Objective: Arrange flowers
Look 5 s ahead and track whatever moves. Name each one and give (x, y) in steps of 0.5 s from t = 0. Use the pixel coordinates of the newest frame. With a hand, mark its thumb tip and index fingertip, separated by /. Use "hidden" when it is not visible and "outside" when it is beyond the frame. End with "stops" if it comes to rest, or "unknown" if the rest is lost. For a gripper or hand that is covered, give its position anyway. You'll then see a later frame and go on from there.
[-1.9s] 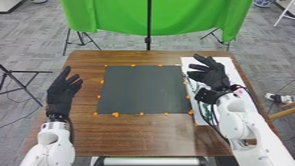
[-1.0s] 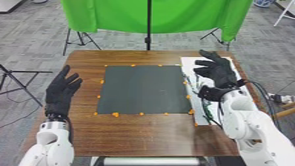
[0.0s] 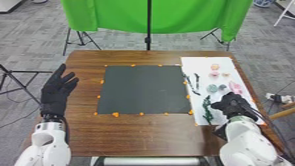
green leafy sprig: (208, 110) (208, 110) hidden (206, 104) (171, 97) (126, 89) hidden hidden hidden hidden (118, 99)
left hand: (45, 86)/(64, 65) (44, 86)/(63, 64) (42, 85)/(60, 63) (41, 85)/(59, 62) (36, 85)/(55, 63) (42, 76)/(61, 54) (46, 69)/(65, 47) (44, 64)/(63, 41) (41, 58)/(60, 35) (34, 60)/(53, 37) (27, 75)/(47, 49)
right hand: (211, 106)/(224, 96) (203, 108)/(214, 95) (199, 112)/(204, 100) (201, 103)/(208, 91) (167, 92)/(172, 79) (121, 88)/(124, 76) (107, 93)/(110, 81) (107, 94)/(110, 82) (106, 95)/(111, 84) (102, 94)/(110, 82) (119, 83)/(131, 71)

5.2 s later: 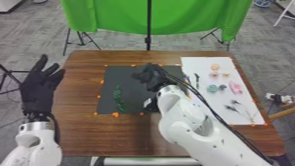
branched stem with buds: (242, 111) (242, 111) (242, 111) (242, 111) (242, 111) (242, 111) (242, 111) (241, 111) (234, 110) (200, 107) (166, 103)
left hand: (24, 82)/(45, 55) (15, 93)/(38, 64) (18, 88)/(40, 59) (20, 87)/(43, 59) (22, 88)/(44, 61) (24, 90)/(46, 64) (24, 90)/(46, 64) (24, 89)/(46, 63) (24, 89)/(45, 63) (25, 88)/(46, 62) (25, 86)/(47, 61)
right hand: (132, 76)/(146, 65) (133, 99)/(143, 88) (125, 105)/(130, 94) (146, 101)/(152, 90) (188, 91)/(199, 79) (229, 81)/(246, 69) (240, 99)/(254, 87) (238, 109)/(248, 97) (231, 107)/(237, 95) (197, 104)/(201, 92) (163, 101)/(165, 90)

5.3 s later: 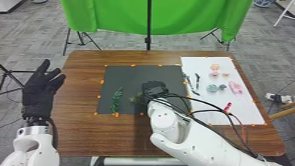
left hand: (26, 86)/(47, 60) (29, 83)/(51, 58) (30, 82)/(52, 57) (29, 84)/(51, 59) (28, 86)/(50, 61) (27, 87)/(49, 62) (27, 87)/(48, 63) (26, 87)/(47, 62) (25, 88)/(46, 63) stops
right hand: (143, 99)/(144, 89) (139, 98)/(140, 88) (136, 98)/(137, 88) (132, 96)/(136, 84) (149, 92)/(155, 80) (172, 87)/(178, 77) (185, 83)/(190, 74) (186, 80)/(190, 70) (189, 76)/(196, 64) (173, 85)/(179, 72) (166, 96)/(169, 84)

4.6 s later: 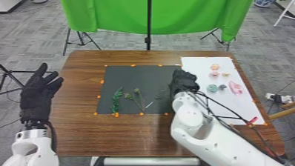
light teal flower: (212, 88) (212, 88) (212, 88) hidden (212, 88) (196, 87) (170, 84) (145, 82) (126, 85) (111, 92) (107, 95)
left hand: (24, 89)/(45, 64) (25, 89)/(46, 65) (24, 89)/(46, 64) (24, 89)/(45, 64) (24, 87)/(45, 62) (23, 84)/(45, 59) (22, 81)/(43, 55) (21, 77)/(42, 51) (22, 70)/(43, 43) (24, 60)/(46, 32) (24, 57)/(46, 30)
right hand: (170, 87)/(175, 74) (165, 98)/(167, 87) (164, 98)/(168, 86) (180, 86)/(191, 71) (201, 91)/(209, 78) (194, 91)/(199, 79) (169, 88)/(171, 77) (144, 85)/(143, 74) (125, 87)/(122, 76) (110, 92)/(106, 81) (106, 95)/(101, 84)

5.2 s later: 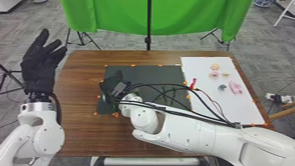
small blue flower: (222, 88) (222, 88) (222, 88) (222, 88) hidden hidden hidden hidden (114, 81) (114, 85) hidden
left hand: (24, 57)/(46, 30) (20, 60)/(42, 32) (19, 72)/(40, 44) (18, 83)/(38, 57) (18, 85)/(39, 58) (18, 86)/(39, 59) (21, 82)/(42, 56) (24, 78)/(45, 52) (26, 73)/(47, 48) (27, 67)/(47, 41) (28, 68)/(49, 43)
right hand: (106, 95)/(100, 85) (104, 95)/(98, 83) (159, 83)/(161, 71) (213, 70)/(224, 59) (224, 82)/(232, 71) (220, 89)/(226, 79) (182, 86)/(185, 76) (144, 83)/(145, 72) (114, 82)/(112, 70) (116, 86)/(112, 73) (117, 87)/(116, 73)

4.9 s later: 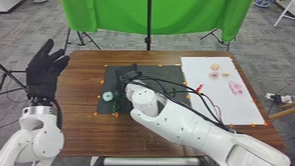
large pink flower: (236, 88) (236, 88) (236, 88) (236, 88) (236, 88) hidden hidden (154, 77) (137, 86) (130, 92) (130, 93)
left hand: (30, 65)/(51, 40) (22, 82)/(43, 55) (21, 91)/(43, 65) (24, 94)/(45, 67) (24, 95)/(45, 69) (25, 96)/(45, 70) (23, 96)/(44, 69) (24, 93)/(45, 67) (26, 90)/(47, 64) (27, 89)/(49, 64) (27, 92)/(49, 66)
right hand: (118, 87)/(117, 74) (112, 86)/(114, 69) (158, 73)/(168, 59) (235, 68)/(251, 58) (230, 89)/(242, 78) (230, 89)/(238, 80) (205, 79)/(211, 67) (152, 78)/(153, 65) (136, 87)/(134, 74) (128, 92)/(126, 79) (125, 93)/(124, 78)

